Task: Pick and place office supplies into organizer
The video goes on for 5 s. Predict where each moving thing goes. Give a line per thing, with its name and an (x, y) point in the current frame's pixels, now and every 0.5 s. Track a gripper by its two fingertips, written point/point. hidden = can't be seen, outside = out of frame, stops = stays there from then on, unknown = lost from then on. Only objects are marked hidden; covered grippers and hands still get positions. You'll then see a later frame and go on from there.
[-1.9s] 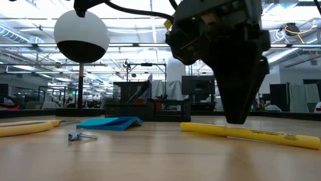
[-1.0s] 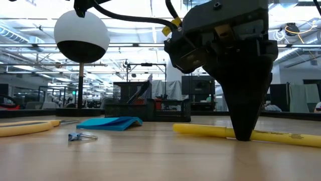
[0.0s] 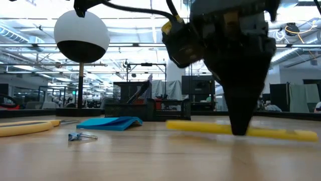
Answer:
yellow highlighter: (242, 130) (202, 93) (174, 77) (150, 67) (139, 56) (147, 42) (141, 50) (136, 57) (133, 60) (130, 75) (132, 90)
robot's right gripper: (243, 127)/(243, 127) (211, 94)/(211, 95) (158, 49)/(159, 50) (142, 63)/(143, 63) (137, 55)/(138, 56) (146, 46)/(146, 46) (144, 54)/(145, 55) (133, 63)/(133, 63) stops

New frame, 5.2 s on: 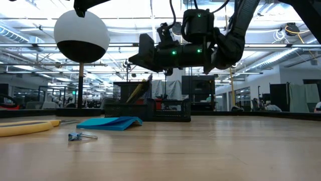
robot's left gripper: outside outside outside outside outside (107, 0)/outside (90, 26)/(75, 8) (75, 68)/(58, 63) (70, 74)/(58, 67) (43, 81)/(49, 71) (21, 99)/(40, 91)
robot's right gripper: (130, 60)/(133, 62) (129, 49)/(132, 52) (161, 22)/(164, 23) (185, 13)/(187, 13) (184, 17)/(187, 17) stops

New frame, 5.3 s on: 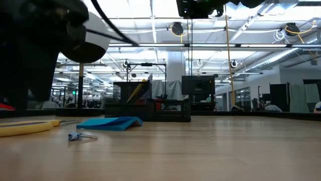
yellow-handled scissors: (31, 127) (42, 127) (52, 128) (63, 128) (63, 128) (63, 128) (62, 127) (61, 127) (63, 123) (78, 104) (84, 70)
blue sticky note pad: (110, 123) (130, 124) (151, 125) (171, 126) stops
robot's left gripper: (24, 109)/(46, 101) (25, 124)/(50, 119) (60, 107)/(81, 97) (38, 110)/(48, 107) (35, 107)/(41, 110) (43, 108)/(48, 111) (25, 134)/(28, 139) (28, 135)/(32, 138) (32, 135)/(32, 135) (52, 113)/(53, 113) (66, 88)/(66, 88)

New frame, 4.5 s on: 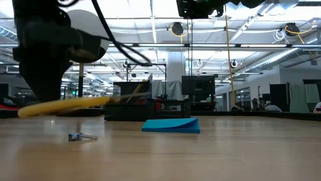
yellow-handled scissors: (78, 104) (84, 70) (105, 74) (118, 121) (118, 121) (118, 121) (118, 121) (118, 121) (118, 121) (121, 121) (130, 120)
robot's left gripper: (52, 113)/(53, 113) (66, 88)/(66, 88) (87, 44)/(87, 44) (85, 29)/(85, 28) (89, 48)/(89, 46) (115, 79)/(113, 78) (122, 90)/(119, 92) (123, 107)/(119, 118) (128, 108)/(127, 120) (133, 113)/(132, 124) (138, 123)/(138, 124)

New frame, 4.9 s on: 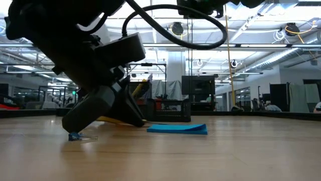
yellow-handled scissors: (131, 122) (124, 109) (114, 87) (104, 64) (95, 42) (94, 22) (93, 6) (96, 2) hidden hidden hidden
robot's left gripper: (139, 127)/(139, 128) (140, 104)/(139, 105) (118, 95)/(118, 95) (113, 61)/(113, 61) (112, 34)/(112, 34) (111, 9)/(111, 9) outside outside outside outside outside
robot's right gripper: (184, 17)/(186, 17) (184, 17)/(186, 17) (184, 17)/(186, 17) (184, 17)/(186, 17) (184, 17)/(186, 17) (184, 17)/(186, 17) (184, 17)/(186, 17) (165, 1)/(167, 2) outside outside outside

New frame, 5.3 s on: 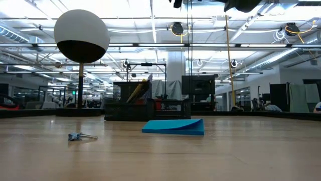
yellow-handled scissors: hidden hidden hidden hidden hidden (153, 10) (157, 15) (149, 30) (143, 45) (142, 56) (141, 66)
robot's right gripper: outside outside outside outside outside (156, 16)/(157, 16) (164, 21)/(164, 20) (158, 27)/(157, 26) (151, 38)/(151, 36) (149, 46)/(148, 46) (146, 56)/(145, 55)

